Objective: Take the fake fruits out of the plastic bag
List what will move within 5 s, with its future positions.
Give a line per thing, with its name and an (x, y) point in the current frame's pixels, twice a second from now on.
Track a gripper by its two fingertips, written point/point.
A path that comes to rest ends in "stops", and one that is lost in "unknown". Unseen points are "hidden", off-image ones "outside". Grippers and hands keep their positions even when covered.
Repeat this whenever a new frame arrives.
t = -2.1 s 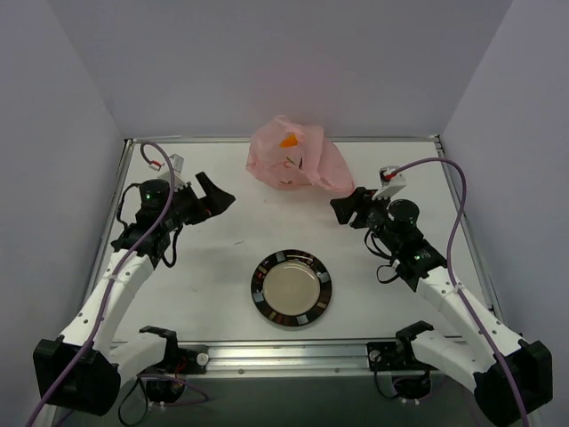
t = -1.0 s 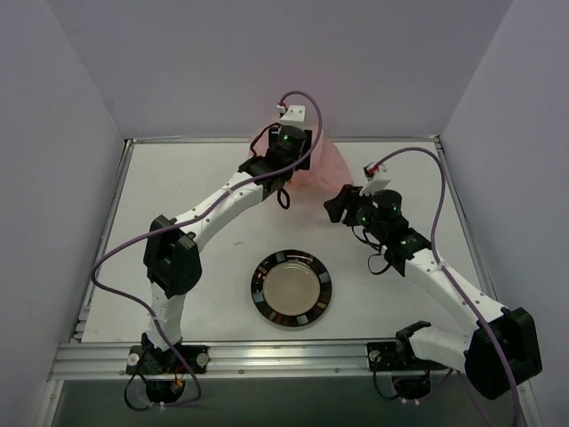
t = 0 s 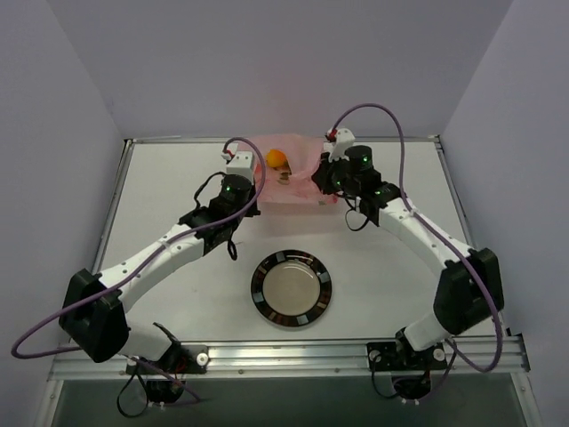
pink plastic bag: (288, 171) (286, 183) (288, 198) (287, 200) (285, 196) (286, 193) stops
red berry sprig with leaves: (284, 175) (290, 190) (289, 191) (287, 191) (287, 189) (291, 188) hidden hidden (290, 195) (289, 240) (292, 282)
small green watermelon: hidden (305, 174) hidden hidden hidden hidden hidden hidden (303, 162) hidden hidden
orange mango: (276, 159) (275, 171) (271, 174) (269, 174) (268, 173) hidden hidden hidden (282, 166) stops
robot's left gripper: (254, 196)/(254, 196) (246, 233)/(246, 233) (262, 230)/(262, 230) (268, 223)/(268, 223) (261, 218)/(261, 218) (267, 227)/(267, 227) (270, 232)/(270, 232) (271, 231)/(271, 231) (271, 228)/(271, 228) (272, 215)/(272, 215) (269, 218)/(269, 218)
robot's right gripper: (312, 177)/(312, 177) (353, 181)/(353, 181) (361, 183)/(373, 188) (288, 203)/(288, 203) (277, 213)/(277, 213) (296, 189)/(300, 189) (293, 179)/(304, 179) (294, 182)/(298, 181) (291, 183)/(295, 183) (290, 219)/(293, 218) (287, 268)/(299, 262)

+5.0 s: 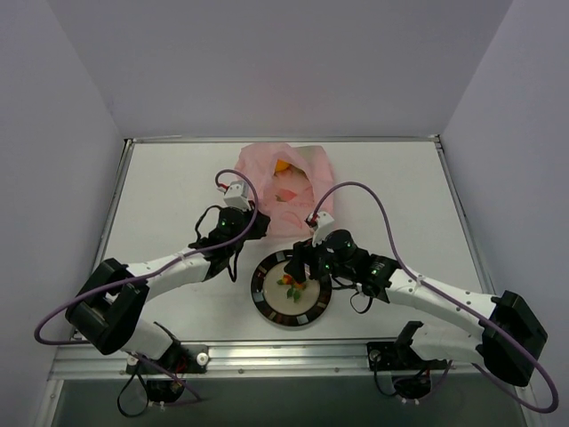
pink plastic bag: (284, 189) (285, 189) (286, 187) (287, 180) (290, 174) (293, 170) (293, 187) (294, 217) (296, 216) (297, 214) (299, 194)
small green watermelon: hidden hidden hidden hidden hidden hidden hidden hidden hidden (308, 219) (307, 202)
orange mango: (278, 166) (278, 166) (278, 166) (276, 165) hidden hidden hidden hidden hidden (282, 220) (284, 200)
robot's left gripper: (269, 218)/(269, 218) (267, 218)/(267, 218) (249, 210)/(273, 210) (253, 193)/(253, 193) (252, 156)/(252, 156) (253, 161)/(253, 161) (253, 175)/(253, 175) (249, 224)/(249, 224) (257, 230)/(257, 230) (265, 228)/(265, 228) (263, 222)/(263, 222)
robot's right gripper: (286, 269)/(301, 261) (291, 218)/(309, 214) (313, 206)/(342, 205) (316, 190)/(316, 190) (333, 133)/(333, 133) (334, 145)/(334, 145) (329, 163)/(329, 163) (330, 211)/(330, 211) (338, 224)/(338, 224) (330, 218)/(330, 218) (329, 204)/(341, 207)

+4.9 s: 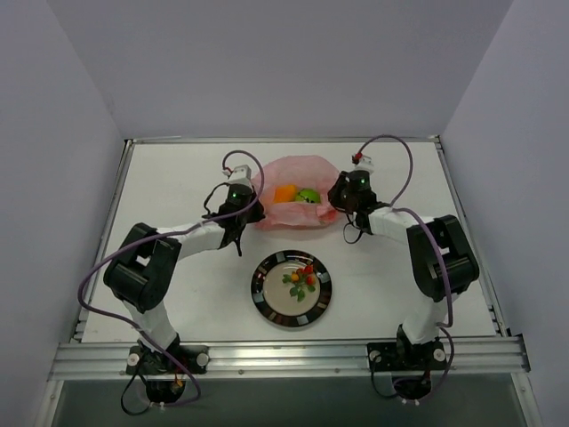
small green watermelon: (308, 200) (304, 209) (304, 206) (303, 205) (302, 204) (304, 205) (310, 194) (289, 242) (281, 270) stops
robot's left gripper: (263, 208)/(263, 208) (267, 226)/(267, 226) (268, 220)/(268, 220) (269, 225)/(269, 225) (269, 228)/(269, 228) (269, 228)/(269, 228) (269, 227)/(269, 227) (269, 223)/(269, 223) stops
robot's right gripper: (329, 192)/(330, 193) (342, 182)/(359, 185) (296, 205)/(301, 203) (293, 221)/(319, 212) (291, 204)/(318, 196) (295, 204)/(320, 197) (295, 188)/(318, 183) (275, 248)/(293, 237) (265, 275)/(286, 258) (280, 222)/(283, 220) (282, 207)/(286, 206)

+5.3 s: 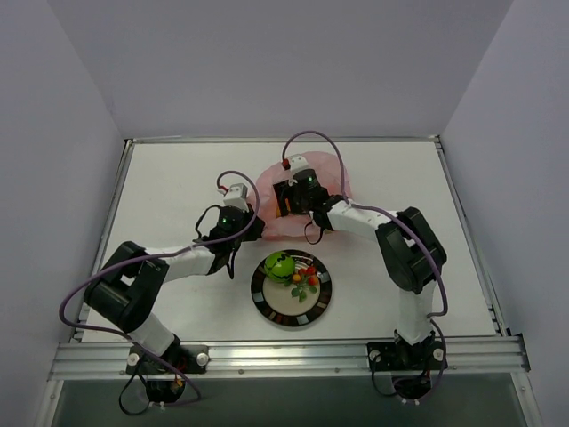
pink plastic bag: (300, 195) (297, 194) (297, 198) (299, 205) (301, 207) (304, 204) (305, 209) (304, 213) (303, 211) (314, 204) (314, 195)
orange mango: (284, 204) (282, 204) (285, 209) (294, 216) (298, 218) (298, 216) (302, 217) (303, 221) (296, 222) (285, 226) (291, 273)
robot's left gripper: (263, 222)/(263, 222) (262, 221)/(262, 221) (261, 221)/(261, 221) (253, 223)/(253, 223) (256, 229)/(256, 229) (257, 217)/(277, 215) (262, 226)/(262, 226) (259, 227)/(259, 227) (260, 225)/(260, 225) (267, 205)/(267, 205) (268, 197)/(268, 197)
robot's right gripper: (279, 204)/(296, 197) (261, 205)/(280, 189) (270, 216)/(287, 202) (279, 222)/(299, 209) (283, 214)/(301, 204) (276, 204)/(285, 199) (291, 205)/(298, 202) (296, 217)/(303, 214) (288, 196)/(297, 192) (279, 201)/(287, 197) (281, 247)/(287, 242)

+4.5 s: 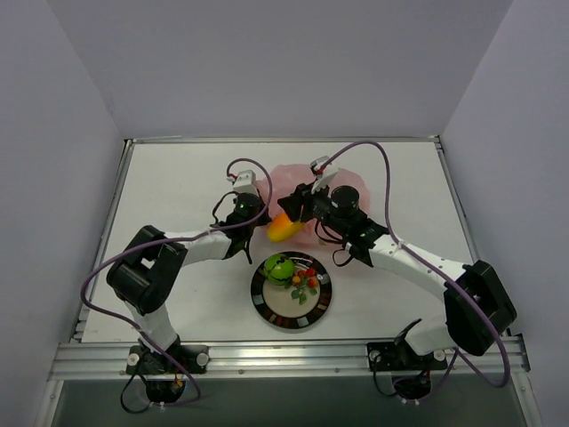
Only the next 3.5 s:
orange mango: (285, 226) (291, 273) (294, 295) (295, 304) stops
robot's left gripper: (267, 207)/(267, 207) (268, 197)/(268, 197) (267, 197)/(267, 197) (264, 198)/(268, 198) (249, 199)/(275, 193) (223, 186)/(252, 182) (183, 207)/(218, 207) (181, 207)/(217, 209)
robot's right gripper: (279, 200)/(287, 196) (281, 243)/(287, 239) (292, 280)/(300, 277) (289, 276)/(311, 272) (292, 245)/(312, 239) (335, 218)/(337, 217) (386, 210)/(414, 217) (385, 211)/(414, 220)

